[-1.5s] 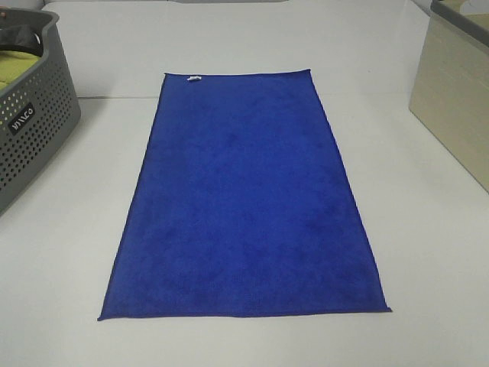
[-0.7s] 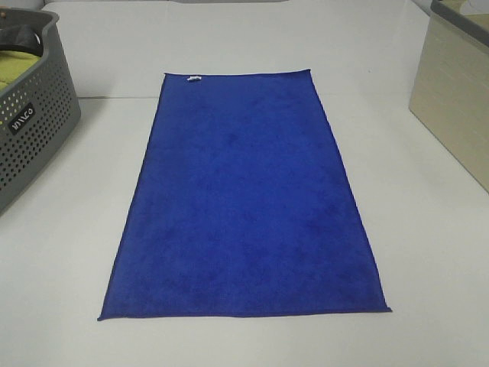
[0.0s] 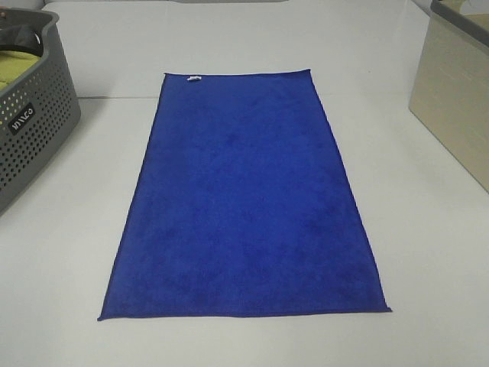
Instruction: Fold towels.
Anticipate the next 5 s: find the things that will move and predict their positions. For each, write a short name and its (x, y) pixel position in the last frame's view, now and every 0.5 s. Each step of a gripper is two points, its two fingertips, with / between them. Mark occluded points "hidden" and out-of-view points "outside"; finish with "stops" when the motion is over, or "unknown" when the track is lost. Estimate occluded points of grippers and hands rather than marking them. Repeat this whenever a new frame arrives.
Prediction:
left gripper: outside outside outside outside outside outside outside (69, 243)/(17, 274) (109, 255)/(65, 289) (125, 262)/(95, 287) (138, 267)/(122, 282)
right gripper: outside outside outside outside outside outside outside (452, 234)/(487, 256) (411, 242)/(448, 261) (387, 256)/(417, 271) (366, 270)/(387, 280)

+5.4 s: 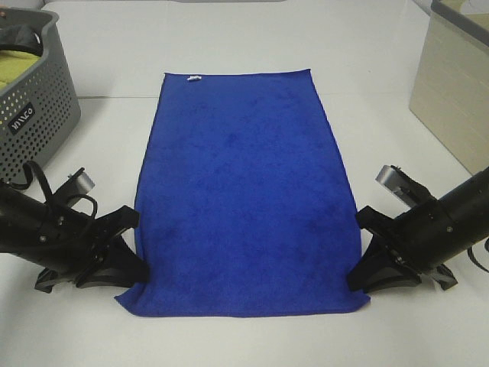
blue towel: (244, 204) (242, 225) (239, 245) (241, 207) (243, 160) (241, 155) (238, 149) (236, 144) stops
left gripper: (147, 271)/(144, 278) (126, 309)/(123, 317) (104, 346)/(101, 355) (125, 247)/(122, 254) (153, 128)/(150, 132) (159, 109)/(154, 116) (164, 90)/(158, 100) (171, 73)/(160, 86) (181, 98)/(137, 110) (172, 142)/(125, 159) (170, 156)/(124, 176)
right gripper: (349, 281)/(364, 288) (365, 314)/(375, 322) (381, 347)/(386, 355) (363, 233)/(367, 239) (340, 97)/(343, 101) (327, 94)/(336, 99) (314, 91)/(328, 97) (304, 89)/(324, 96) (329, 108)/(354, 118) (341, 131)/(368, 142) (337, 151)/(363, 164)

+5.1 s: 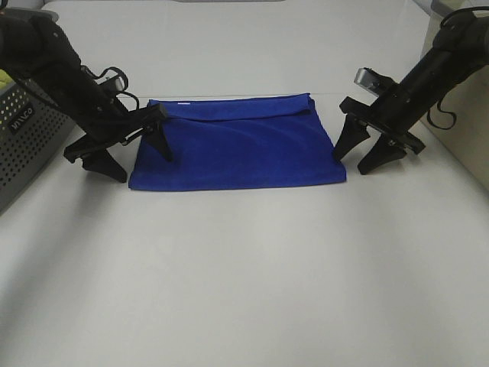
blue towel: (236, 144) (235, 147) (234, 155) (236, 190) (238, 170) (235, 158) (235, 162) (235, 162) (235, 162) (216, 157) (182, 148)
left gripper: (170, 158)/(125, 179) (157, 170)/(133, 180) (143, 185)/(138, 186) (128, 222)/(123, 223) (139, 170)/(134, 172) (149, 137)/(141, 140) (159, 143)/(133, 151) (163, 145)/(114, 164) (171, 150)/(138, 158) (147, 137)/(139, 137) (136, 101)/(129, 100)
right gripper: (335, 156)/(361, 170) (335, 165)/(349, 172) (337, 177)/(341, 179) (359, 218)/(364, 220) (346, 161)/(350, 164) (328, 134)/(336, 137) (321, 143)/(342, 152) (318, 134)/(349, 149) (322, 137)/(354, 151) stops

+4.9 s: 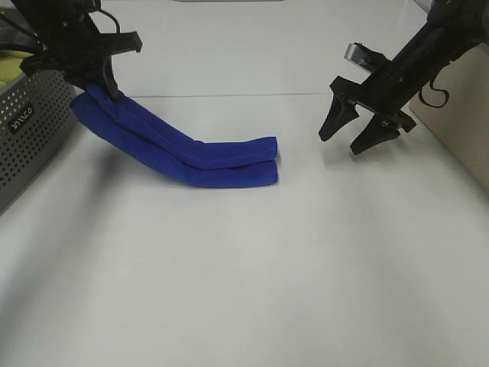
blue towel: (176, 147) (201, 150) (217, 151) (226, 156) (231, 159) (231, 160) (233, 160) stops
left gripper: (117, 98)/(109, 96) (189, 110)/(182, 110) (243, 114)/(227, 122) (262, 88)/(231, 110) (225, 54)/(193, 80) (198, 46)/(166, 71) (194, 54)/(161, 77) (192, 56)/(157, 77) outside outside outside
right gripper: (322, 138)/(354, 151) (321, 138)/(353, 151) (321, 138)/(353, 151) (313, 117)/(343, 135) (241, 108)/(271, 127) (208, 124)/(237, 143) (231, 139)/(256, 159) (245, 129)/(272, 144) (295, 72)/(332, 82) (365, 46)/(414, 52) (475, 199)/(487, 210)

